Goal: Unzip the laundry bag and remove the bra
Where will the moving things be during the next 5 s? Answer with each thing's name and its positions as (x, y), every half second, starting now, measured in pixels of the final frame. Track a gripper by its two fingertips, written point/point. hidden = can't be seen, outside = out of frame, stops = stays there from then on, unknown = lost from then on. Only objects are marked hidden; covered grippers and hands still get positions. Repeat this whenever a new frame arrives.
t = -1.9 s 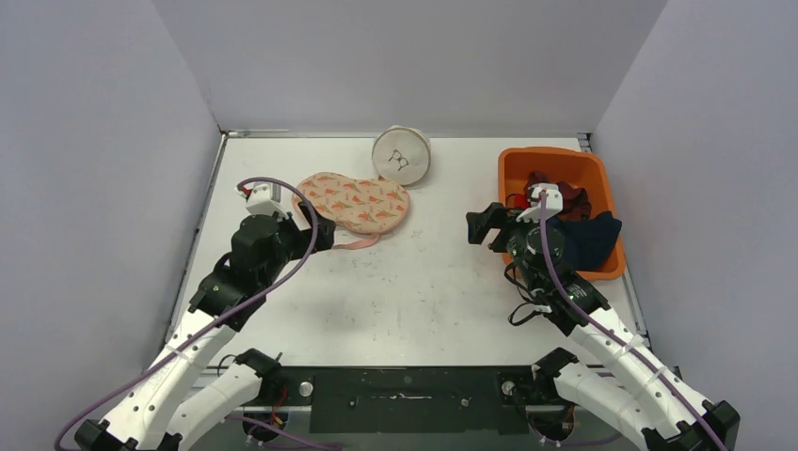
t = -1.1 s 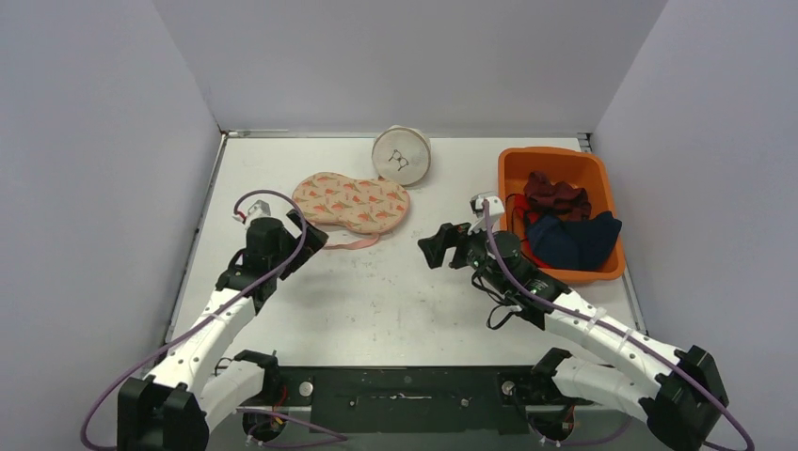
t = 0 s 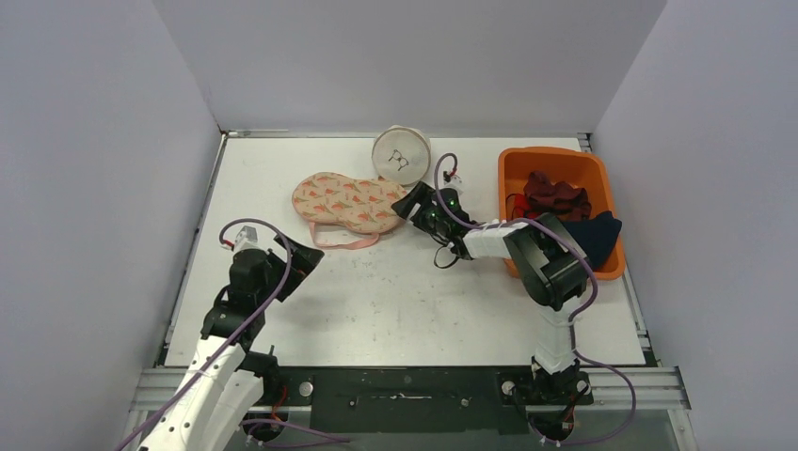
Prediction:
peach patterned laundry bag: (352, 203) (352, 203) (374, 245) (378, 277) (377, 280) (377, 280) (384, 281) (387, 265) (388, 256) (375, 254) (372, 254)
robot's left gripper: (299, 275)/(321, 252) (302, 277)/(323, 255) (324, 282)/(348, 266) (344, 303)/(371, 292) (342, 312)/(367, 299) (334, 320)/(361, 306) (342, 294)/(362, 283) (358, 261)/(379, 251) (335, 260)/(365, 248) (362, 321)/(390, 310) (358, 324)/(381, 308)
robot's right gripper: (394, 206)/(413, 217) (392, 207)/(398, 211) (422, 249)/(425, 251) (415, 283)/(443, 287) (419, 249)/(449, 249) (410, 263)/(431, 261) (423, 294)/(438, 294) (407, 304)/(435, 302) (418, 270)/(448, 271) (396, 286)/(419, 285) (396, 285)/(423, 283)

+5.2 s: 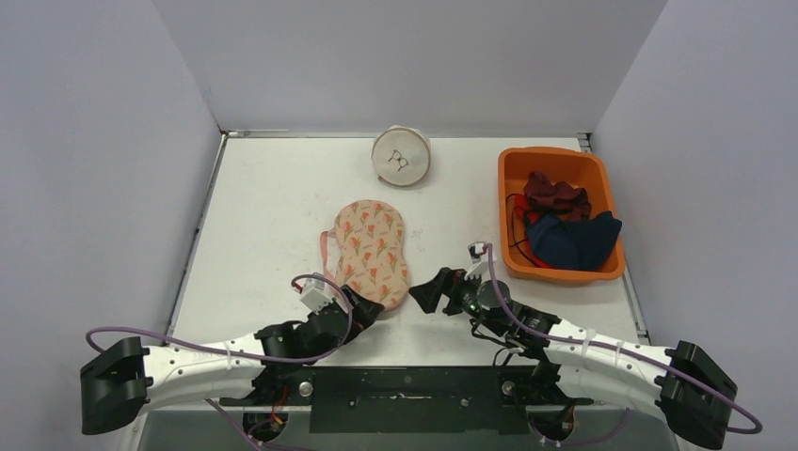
peach patterned laundry bag: (372, 254) (363, 249) (359, 247) (379, 256) (390, 265) (394, 271) stops
robot's left gripper: (358, 321)/(381, 305) (362, 299)/(369, 292) (337, 282)/(338, 281) (352, 290)/(353, 289) (353, 294)/(355, 292) (354, 316)/(374, 299) (373, 343)/(398, 326) (366, 308)/(373, 299) (328, 286)/(336, 275) (346, 316)/(367, 301) (367, 325)/(387, 313)
robot's right gripper: (410, 289)/(438, 285) (421, 288)/(450, 285) (424, 284)/(453, 281) (427, 269)/(457, 270) (439, 252)/(467, 260) (438, 250)/(465, 256) (427, 264)/(455, 266) (431, 271)/(460, 272) (431, 257)/(463, 260) (425, 213)/(456, 221) (419, 222)/(446, 228)

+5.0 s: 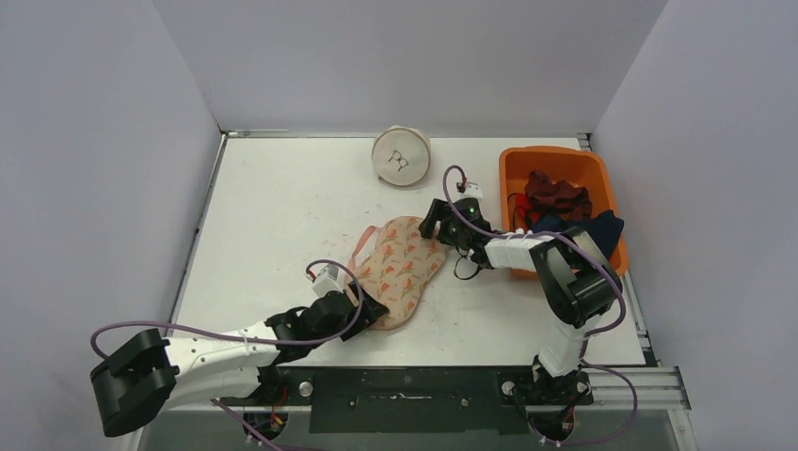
peach patterned laundry bag: (399, 272) (398, 273) (397, 274) (395, 275) (395, 275) (385, 272) (383, 270) (386, 272) stops
robot's left gripper: (368, 320)/(386, 309) (351, 293)/(361, 283) (342, 257)/(352, 248) (320, 242)/(345, 219) (344, 315)/(366, 301) (367, 324)/(389, 312) (377, 318)/(394, 303) (379, 314)/(393, 295) (380, 311)/(393, 293) (388, 305)/(395, 294) (391, 300)/(392, 298)
robot's right gripper: (421, 227)/(447, 232) (432, 257)/(458, 262) (429, 285)/(456, 288) (426, 286)/(455, 290) (429, 296)/(448, 300) (424, 299)/(429, 301) (421, 294)/(423, 295) (424, 295)/(425, 296) (425, 297)/(426, 298) (426, 300)/(428, 301) (423, 301)/(437, 310)

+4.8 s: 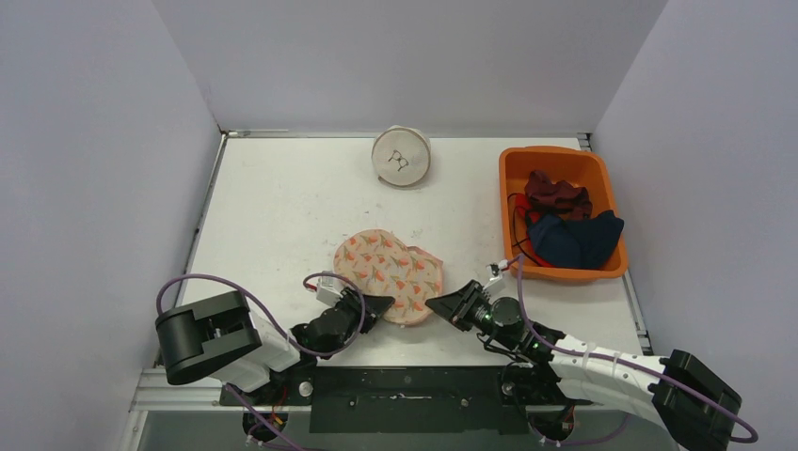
peach patterned laundry bag: (389, 275) (388, 273) (356, 258) (336, 249) (342, 252) (344, 253) (349, 255) (353, 257) stops
robot's left gripper: (391, 300)/(393, 298) (389, 293)/(391, 292) (362, 279)/(364, 277) (346, 257)/(349, 255) (352, 262)/(355, 260) (354, 264)/(357, 262) (357, 264)/(359, 262) (361, 265)/(363, 263) stops
robot's right gripper: (426, 302)/(429, 304) (418, 299)/(447, 298) (417, 310)/(453, 299) (397, 294)/(424, 283) (382, 303)/(402, 289) (379, 301)/(394, 291) (375, 296)/(387, 288) (377, 291)/(388, 285) (382, 288)/(385, 286) (386, 293)/(389, 291) (391, 296)/(401, 291)

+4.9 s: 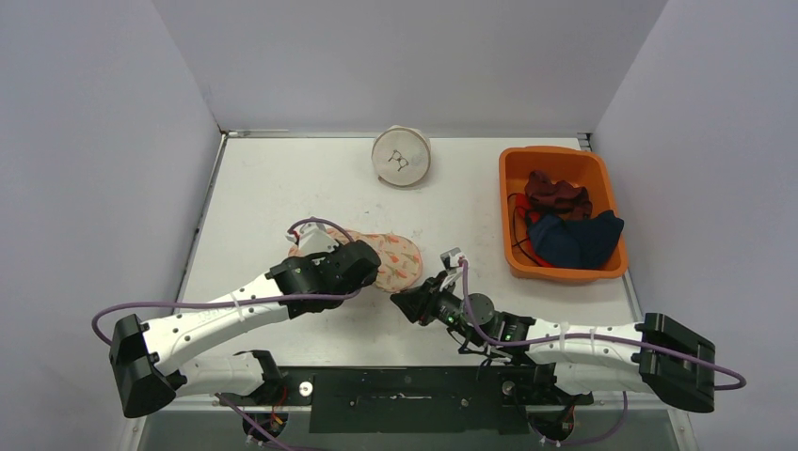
peach patterned laundry bag: (357, 259) (357, 259) (357, 259) (357, 259) (357, 260) (359, 259) (363, 259) (391, 265) (402, 260) (391, 259) (387, 262)
robot's left gripper: (363, 268)/(366, 266) (363, 268)/(365, 266) (363, 268)/(366, 266) (363, 268)/(365, 266) (364, 269)/(367, 267) (365, 269)/(368, 266) (369, 268)/(371, 266) (382, 276)/(385, 275) (377, 267)/(404, 262) (360, 312)/(383, 302) (362, 319)/(376, 308)
robot's right gripper: (392, 295)/(399, 292) (395, 298)/(412, 288) (396, 308)/(408, 299) (394, 301)/(407, 292) (391, 298)/(402, 289) (394, 294)/(398, 291) (403, 290)/(406, 288) (416, 309)/(419, 307) (419, 316)/(422, 315) (396, 319)/(399, 317) (377, 326)/(380, 324)

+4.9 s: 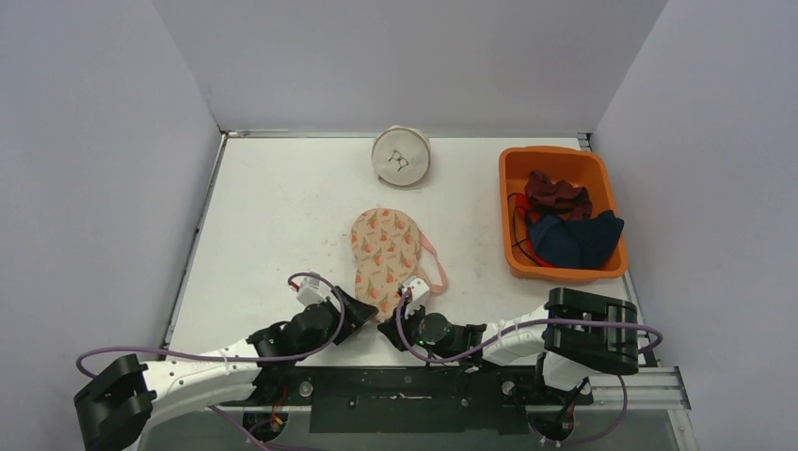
peach patterned laundry bag: (387, 262) (387, 262) (397, 264) (417, 267) (432, 269) (427, 271) (423, 273) (419, 274) (414, 274) (417, 278) (419, 282)
robot's left gripper: (360, 320)/(375, 308) (373, 311)/(377, 307) (373, 308)/(374, 307) (378, 309)/(379, 308) (389, 299)/(398, 295) (366, 321)/(384, 307) (374, 321)/(382, 312) (378, 312)/(379, 311) (375, 312)/(376, 311) (371, 308)/(372, 307) (367, 295)/(377, 287)
robot's right gripper: (379, 326)/(381, 324) (376, 327)/(379, 325) (389, 324)/(391, 322) (405, 329)/(408, 327) (410, 333)/(413, 331) (390, 331)/(393, 329) (383, 332)/(386, 330) (389, 332)/(392, 330) (406, 330)/(409, 328) (414, 329)/(417, 327) (398, 332)/(401, 330)

